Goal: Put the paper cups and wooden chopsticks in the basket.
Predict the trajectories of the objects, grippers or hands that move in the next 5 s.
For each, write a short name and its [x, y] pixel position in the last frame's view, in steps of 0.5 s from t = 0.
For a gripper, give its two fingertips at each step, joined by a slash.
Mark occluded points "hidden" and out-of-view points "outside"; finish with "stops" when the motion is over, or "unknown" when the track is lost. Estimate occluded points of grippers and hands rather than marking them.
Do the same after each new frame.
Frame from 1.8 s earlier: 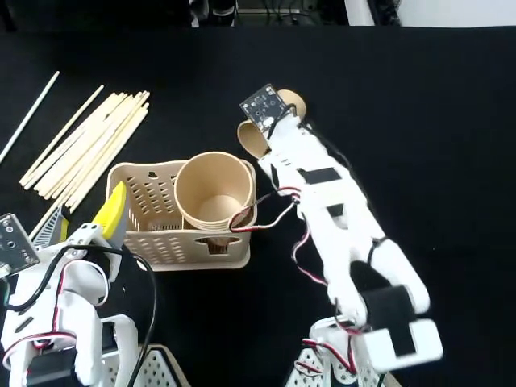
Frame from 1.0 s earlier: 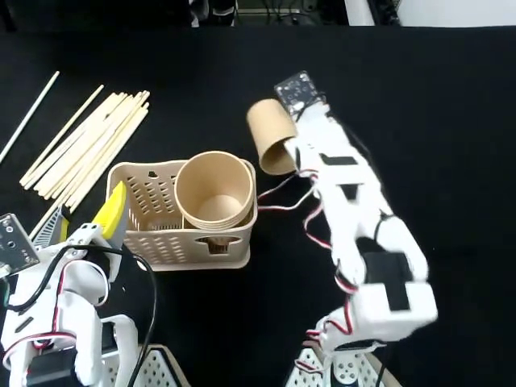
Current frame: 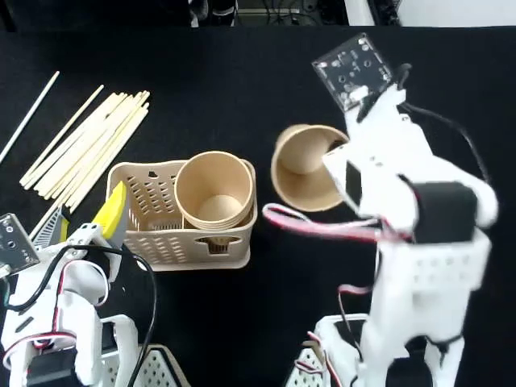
brown paper cup: [311, 166] [257, 181] [235, 198] [212, 179] [213, 186] [213, 186] [213, 186] [226, 179] [266, 151] [252, 135] [268, 173]
stack of paper cups: [214, 192] [214, 192] [214, 192] [214, 192] [214, 192] [214, 192] [214, 192] [227, 186] [266, 160] [254, 145] [268, 179]
beige plastic basket: [182, 214] [182, 214] [182, 214] [182, 214] [182, 214] [182, 214] [183, 214] [194, 211] [234, 197] [228, 192] [233, 202]
left gripper: [61, 205]/[122, 181] [61, 205]/[122, 181] [61, 205]/[122, 181] [61, 205]/[122, 181] [61, 204]/[122, 180] [86, 195]/[139, 179] [93, 190]/[143, 186] [102, 180]/[147, 181] [137, 163]/[180, 168] [130, 154]/[173, 157] [132, 157]/[183, 164]
right gripper: [332, 145]/[343, 139] [280, 152]/[294, 144] [256, 168]/[271, 161] [244, 152]/[256, 148] [270, 135]/[310, 129] [371, 173]/[409, 174] [362, 204]/[399, 207] stops

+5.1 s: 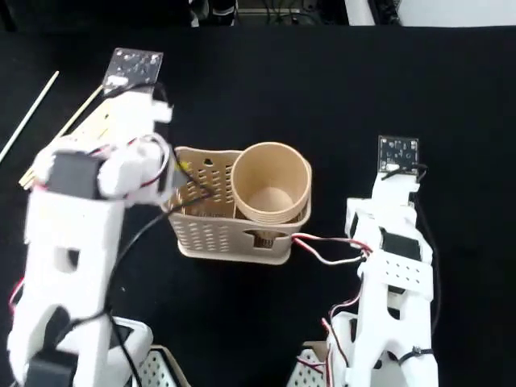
wooden chopstick: [69, 191] [69, 191] [70, 191] [71, 192] [71, 191] [64, 186] [90, 177] [98, 185] stops
wooden chopstick: [109, 160] [109, 160] [111, 158] [113, 156] [114, 153] [106, 146] [97, 123] [89, 90] [94, 96] [127, 130] [148, 184]
wooden chopstick: [94, 148] [94, 148] [96, 147] [98, 147] [99, 145] [97, 139] [95, 117] [81, 89] [93, 82] [116, 87] [126, 130]
wooden chopstick: [106, 156] [106, 156] [108, 155] [110, 154] [111, 151] [103, 144] [95, 123] [87, 93] [92, 108] [124, 146] [139, 202]
wooden chopstick: [103, 148] [103, 148] [106, 148] [109, 147] [110, 145] [102, 139] [98, 113] [90, 82] [102, 80] [133, 86] [141, 93]
wooden chopstick: [98, 148] [98, 148] [101, 148] [104, 148] [105, 146] [98, 139] [95, 113] [87, 82] [96, 80] [125, 85] [133, 91]
wooden chopstick: [102, 153] [102, 153] [105, 152] [108, 151] [108, 148] [101, 141] [97, 116] [89, 85] [98, 83] [130, 88] [139, 96]
left gripper: [133, 158]/[185, 165] [47, 143]/[95, 151] [65, 143]/[104, 150] [82, 143]/[114, 150] [96, 143]/[119, 149] [95, 138]/[107, 142] [89, 111]/[103, 114] [83, 84]/[103, 85] [88, 71]/[107, 70] [112, 66]/[134, 61] [125, 80]/[143, 75]

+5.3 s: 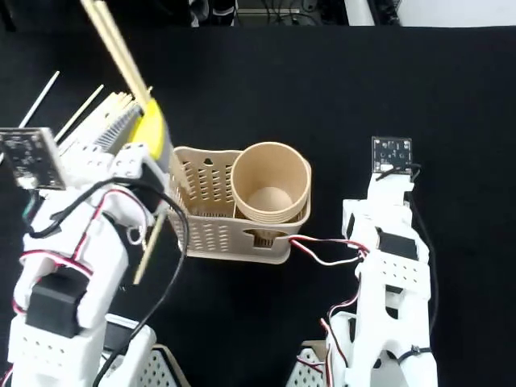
wooden chopstick: [161, 219] [165, 211] [169, 207] [173, 204] [177, 201] stops
wooden chopstick: [159, 173] [163, 162] stops
wooden chopstick: [144, 98] [171, 117] [178, 138] [186, 159] [192, 176] stops
wooden chopstick: [139, 97] [167, 111] [172, 136] [177, 161] [181, 181] stops
wooden chopstick: [143, 102] [171, 121] [180, 142] [189, 164] [196, 181] stops
wooden chopstick: [62, 134] [62, 134] [62, 134] [62, 134] [62, 134] [62, 134] [63, 135] [64, 137] [60, 121] [56, 105] [62, 89]
wooden chopstick: [87, 146] [87, 146] [87, 146] [87, 146] [87, 146] [87, 146] [84, 145] [71, 138] [66, 124] [71, 118] [111, 137]
wooden chopstick: [73, 142] [73, 142] [73, 142] [73, 142] [73, 142] [73, 142] [72, 142] [66, 140] [63, 137] [61, 137] [62, 144]
left gripper: [139, 101]/[153, 98] [166, 119]/[178, 115] [123, 124]/[145, 122] [79, 129]/[111, 128] [45, 135]/[85, 137] [48, 142]/[90, 153] [56, 143]/[90, 154] [60, 138]/[72, 143] [55, 127]/[68, 131] [52, 117]/[65, 119] [61, 113]/[77, 113]

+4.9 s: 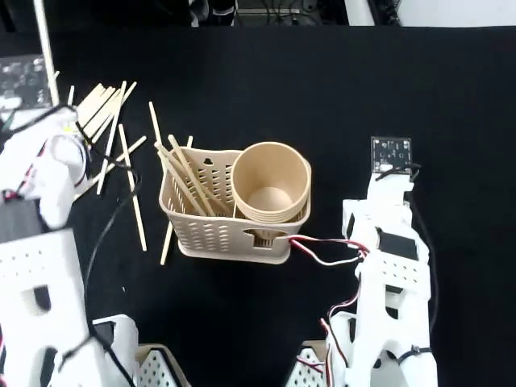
wooden chopstick: [91, 183] [91, 183] [91, 183] [91, 183] [91, 183] [91, 183] [91, 183] [92, 188] [93, 198] stops
wooden chopstick: [133, 187] [133, 187] [133, 187] [133, 187] [133, 187] [133, 187] [132, 187] [124, 181] [111, 171] [86, 143] [77, 137]
wooden chopstick: [52, 89] [99, 92] [145, 95] [181, 143] [202, 173] stops
wooden chopstick: [111, 137] [111, 137] [111, 137] [111, 137] [111, 137] [111, 137] [111, 137] [109, 131] [105, 121] [81, 74] [60, 79]
left gripper: [52, 113]/[68, 113] [100, 115]/[114, 115] [149, 117]/[160, 117] [142, 130]/[169, 126] [106, 134]/[145, 131] [68, 129]/[108, 128] [87, 136]/[126, 136] [96, 142]/[126, 142] [102, 135]/[115, 135] [77, 103]/[93, 103] [60, 97]/[78, 96]

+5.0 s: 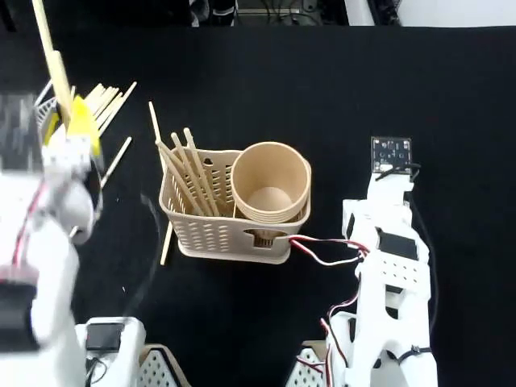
wooden chopstick: [77, 137] [156, 129] [184, 159] [179, 170] [184, 187] stops
wooden chopstick: [163, 162] [163, 162] [163, 162] [163, 162] [163, 162] [163, 162] [160, 162] [156, 161] [152, 160] [123, 160] [110, 152]
wooden chopstick: [181, 181] [181, 181] [181, 184] [178, 195] [175, 206] stops
wooden chopstick: [194, 178] [194, 178] [193, 182] [189, 190] [185, 195] stops
wooden chopstick: [60, 79] [123, 84] [160, 99] [172, 129] [229, 179] stops
left gripper: [60, 97]/[78, 96] [138, 112]/[167, 113] [163, 120]/[182, 120] [157, 144]/[179, 143] [138, 158]/[177, 158] [104, 143]/[142, 131] [102, 136]/[133, 124] [122, 135]/[143, 128] [142, 134]/[153, 132] [114, 131]/[125, 129] [97, 131]/[110, 129]

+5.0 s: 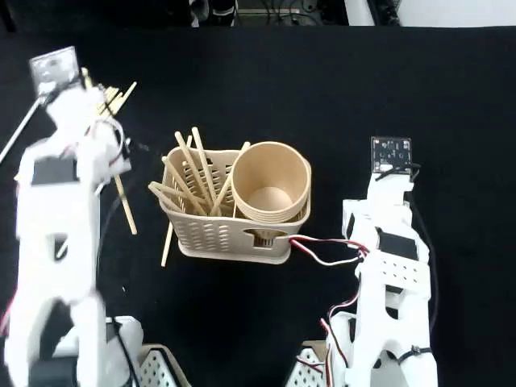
wooden chopstick: [110, 152] [85, 161] [79, 162] [153, 157] [201, 170] [218, 190] stops
left gripper: [97, 131]/[110, 129] [71, 149]/[86, 146] [74, 163]/[92, 159] [148, 154]/[160, 154] [161, 166]/[195, 172] [104, 174]/[149, 171] [69, 195]/[114, 185] [56, 182]/[100, 172] [59, 175]/[102, 171] [63, 167]/[104, 169] [66, 161]/[106, 168]

